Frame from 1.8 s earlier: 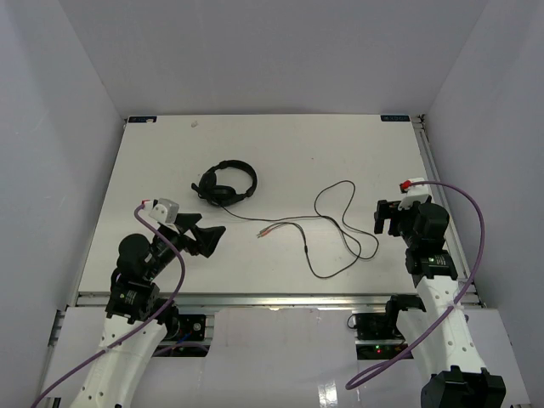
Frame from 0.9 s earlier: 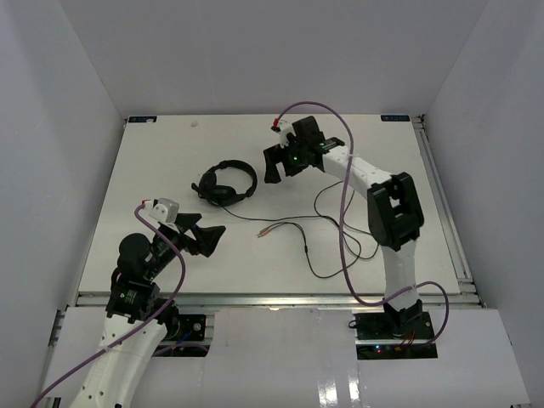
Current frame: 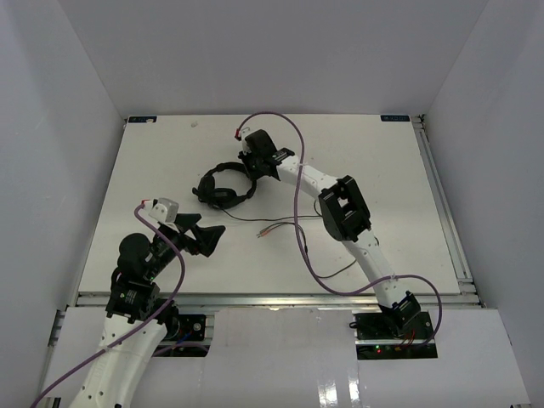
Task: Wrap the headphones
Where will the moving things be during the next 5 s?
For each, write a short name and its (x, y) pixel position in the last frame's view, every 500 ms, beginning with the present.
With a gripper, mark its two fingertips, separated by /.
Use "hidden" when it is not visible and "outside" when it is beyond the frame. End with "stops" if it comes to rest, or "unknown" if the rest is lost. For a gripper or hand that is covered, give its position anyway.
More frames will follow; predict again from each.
black headphones: (224, 186) (266, 178) (315, 158) (324, 143) (329, 137) (333, 138) (333, 142) (330, 189) (339, 237) (328, 228) (317, 217)
thin black headphone cable: (323, 228) (327, 229) (330, 227) (332, 225) (332, 227) (332, 227) (330, 227) (314, 234) (299, 225) (295, 227) (293, 229)
robot's left gripper: (200, 214)/(223, 225) (214, 223)/(232, 227) (268, 251)/(286, 263) (289, 228)/(309, 249) (318, 201)/(340, 222) (314, 212)/(329, 225) (322, 224)/(322, 224) (289, 219)/(289, 219) (281, 200)/(281, 200) (283, 214)/(283, 214) (291, 205)/(291, 205)
robot's right gripper: (248, 175)/(250, 174) (288, 174)/(289, 174) (343, 155)/(345, 155) (349, 146)/(351, 147) (354, 138)/(355, 139) (356, 138)/(358, 138) (356, 138)/(358, 139) (343, 168)/(344, 167) (349, 194)/(350, 192) (348, 202)/(349, 201) (340, 182)/(341, 180)

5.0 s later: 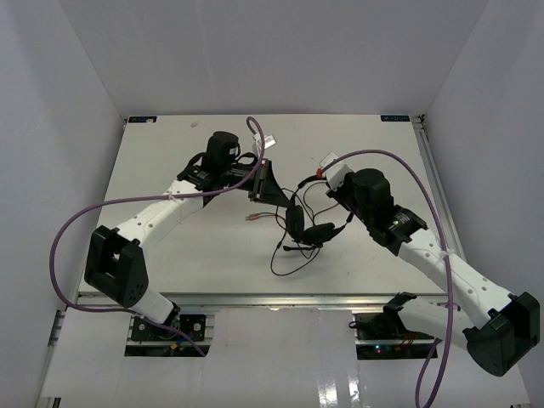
black headphones: (317, 217) (314, 218) (312, 220) (299, 198) (297, 189) (299, 187) (296, 182) (289, 175) (289, 163) (297, 144) (302, 140)
thin black headphone cable: (293, 229) (292, 231) (291, 234) (291, 228) (292, 226) (290, 225) (290, 224) (293, 222) (297, 218) (304, 206) (305, 203)
robot's left gripper: (291, 205)/(291, 205) (281, 219)/(281, 219) (284, 222)/(284, 222) (296, 207)/(296, 207) (295, 203)/(295, 203) (279, 204)/(279, 204) (273, 206)/(273, 206) (287, 200)/(287, 200) (306, 198)/(313, 198) (322, 249)/(330, 262) (300, 235)/(316, 263)
robot's right gripper: (340, 183)/(342, 181) (332, 182)/(333, 180) (322, 176)/(323, 174) (316, 158)/(317, 156) (321, 154)/(323, 152) (326, 151)/(328, 150) (319, 147)/(321, 146) (314, 147)/(316, 146) (321, 153)/(323, 153) (332, 138)/(334, 137) (336, 140)/(338, 140)

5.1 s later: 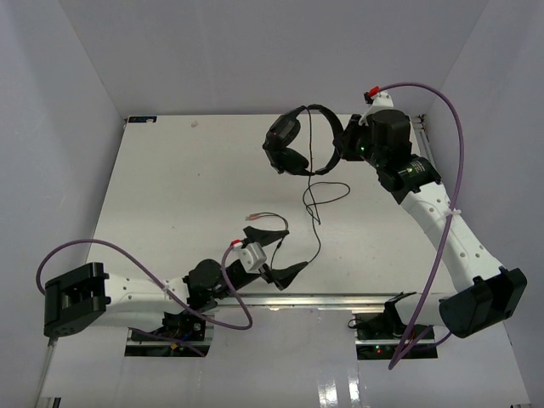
black headphones: (302, 141) (299, 141) (298, 142) (300, 142) (299, 143) (300, 145) (305, 145) (310, 162) (324, 215) (326, 225) (325, 223)
thin black headphone cable: (306, 202) (305, 202) (305, 202) (306, 203) (307, 203) (307, 204) (310, 204) (307, 209) (302, 223) stops
robot's left gripper: (289, 232)/(307, 260) (290, 218)/(310, 239) (313, 215)/(329, 234) (311, 207)/(329, 222) (323, 208)/(333, 217) (328, 222)/(328, 222) (326, 241)/(326, 241) (307, 234)/(307, 234) (282, 214)/(282, 214) (285, 219)/(285, 219) (288, 225)/(288, 225)
robot's right gripper: (335, 140)/(337, 140) (331, 141)/(333, 141) (330, 141)/(331, 142) (331, 140)/(333, 140) (330, 140)/(332, 140) (331, 142)/(333, 142) (337, 140)/(339, 140) (336, 143)/(338, 143) (333, 173)/(334, 171) (341, 190)/(342, 187) (338, 180)/(339, 178)

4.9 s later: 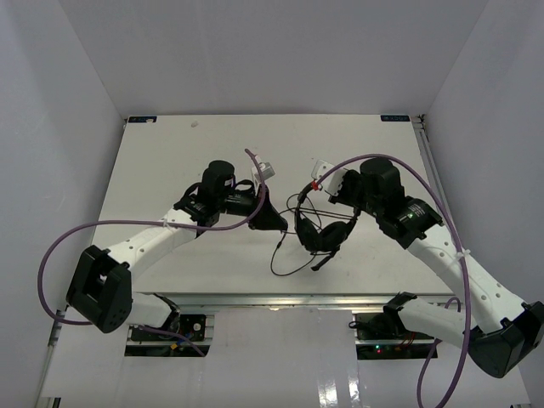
black headphones: (326, 224) (321, 222) (313, 212) (305, 190) (301, 182) (296, 172) (291, 162) (294, 160) (300, 158) (306, 159) (309, 164)
thin black headphone cable: (299, 226) (298, 224) (297, 220) (293, 219) (293, 220) (292, 216) (292, 212) (296, 210) (299, 208) stops
robot's left gripper: (287, 226)/(287, 226) (286, 216)/(286, 216) (286, 216)/(286, 216) (286, 217)/(286, 218) (287, 227)/(287, 227) (294, 243)/(294, 245) (316, 239)/(317, 242) (323, 235)/(325, 237) (329, 236)/(329, 236) (322, 232)/(322, 232) (300, 221)/(300, 222)
robot's right gripper: (338, 181)/(339, 178) (334, 182)/(335, 180) (331, 168)/(332, 166) (326, 151)/(327, 149) (325, 147)/(327, 146) (325, 144)/(327, 142) (323, 147)/(325, 146) (327, 152)/(329, 151) (326, 155)/(328, 155) (334, 152)/(335, 152) (328, 153)/(329, 153)

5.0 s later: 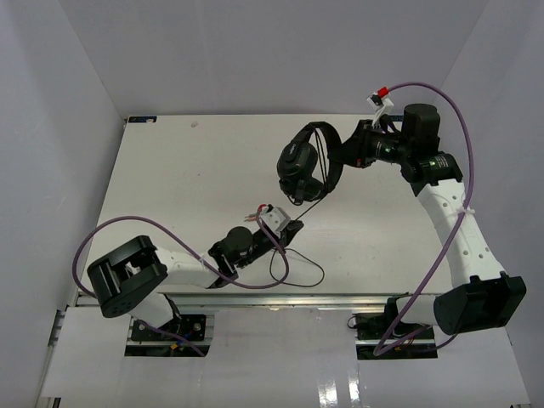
black headphones: (309, 164) (321, 169) (325, 198) (322, 231) (320, 228) (310, 206) (298, 175) (293, 155) (296, 141) (302, 139) (306, 140)
thin black headphone cable: (300, 211) (299, 218) (295, 219) (292, 222) (291, 221) (286, 212) (285, 198) (288, 188) (295, 180) (299, 178) (301, 174)
robot's left gripper: (301, 222)/(302, 223) (282, 222)/(284, 223) (268, 224)/(268, 224) (250, 185)/(250, 185) (261, 198)/(261, 198) (260, 205)/(260, 205) (267, 203)/(267, 203) (312, 208)/(314, 210) (301, 236)/(310, 247) (282, 240)/(297, 258) (310, 233)/(316, 239)
robot's right gripper: (328, 154)/(329, 153) (333, 149)/(333, 148) (339, 148)/(340, 147) (329, 182)/(330, 180) (336, 190)/(337, 188) (334, 168)/(336, 166) (326, 147)/(328, 145) (325, 141)/(327, 140) (336, 131)/(338, 131) (339, 131)/(341, 131) (342, 129)/(344, 129)

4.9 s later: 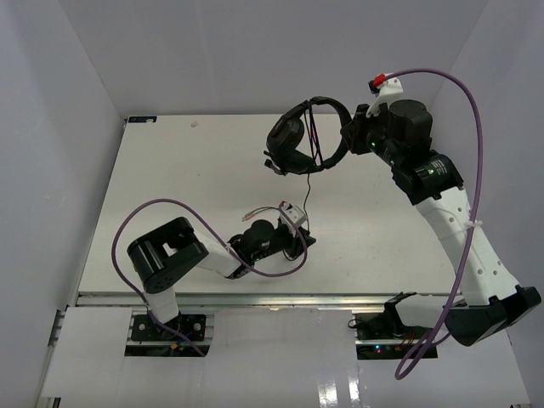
black headphones: (306, 139) (307, 148) (310, 163) (318, 199) (326, 234) (312, 210) (293, 178) (292, 168) (293, 163) (291, 168) (289, 174)
thin black headphone cable: (301, 173) (304, 179) (306, 187) (305, 202) (304, 216) (301, 205) (298, 190) (306, 188) (306, 181) (301, 185) (299, 191)
robot's left gripper: (310, 233)/(316, 239) (306, 243)/(306, 243) (317, 249)/(317, 249) (275, 212)/(275, 212) (275, 199)/(275, 199) (284, 203)/(284, 203) (311, 194)/(313, 194) (332, 219)/(343, 227) (311, 241)/(324, 254) (285, 244)/(300, 259) (283, 236)/(300, 255)
robot's right gripper: (342, 129)/(344, 129) (340, 136)/(342, 135) (331, 148)/(332, 147) (333, 178)/(334, 176) (339, 200)/(340, 198) (333, 174)/(335, 172) (326, 157)/(328, 157) (327, 153)/(329, 152) (329, 150)/(332, 149) (324, 155)/(326, 154) (318, 158)/(320, 157)

